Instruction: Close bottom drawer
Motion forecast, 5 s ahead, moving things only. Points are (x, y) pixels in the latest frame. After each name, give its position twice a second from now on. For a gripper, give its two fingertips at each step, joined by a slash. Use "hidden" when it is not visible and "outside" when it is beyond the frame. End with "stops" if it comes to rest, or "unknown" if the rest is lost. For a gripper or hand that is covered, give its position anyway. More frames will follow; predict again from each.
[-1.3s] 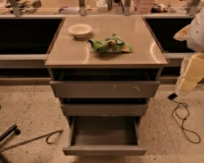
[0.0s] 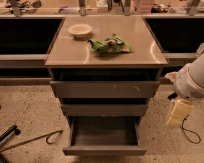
robot gripper with yellow fingers: (166, 76)/(170, 127) (165, 88)/(167, 139) (159, 117)/(159, 162) (147, 139)/(151, 162) (141, 144)/(144, 162) (121, 149)/(125, 162) (109, 154)/(113, 162) (108, 153)/(111, 162) (107, 151)/(108, 162) (105, 150)/(107, 162) (103, 146)/(106, 162)

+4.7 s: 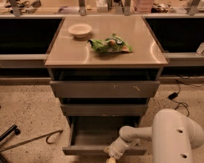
gray wooden drawer: (105, 136) (105, 131) (105, 130) (104, 129) (104, 125) (104, 123) stops
robot gripper with yellow fingers: (104, 150)/(107, 162) (102, 144)/(105, 162) (101, 142)/(104, 162) (100, 140)/(103, 161) (99, 134)/(103, 155) (101, 131)/(103, 154) (102, 130)/(102, 154) (102, 130)/(102, 153) (102, 127)/(100, 151) (102, 128)/(100, 152) (103, 132)/(101, 157)

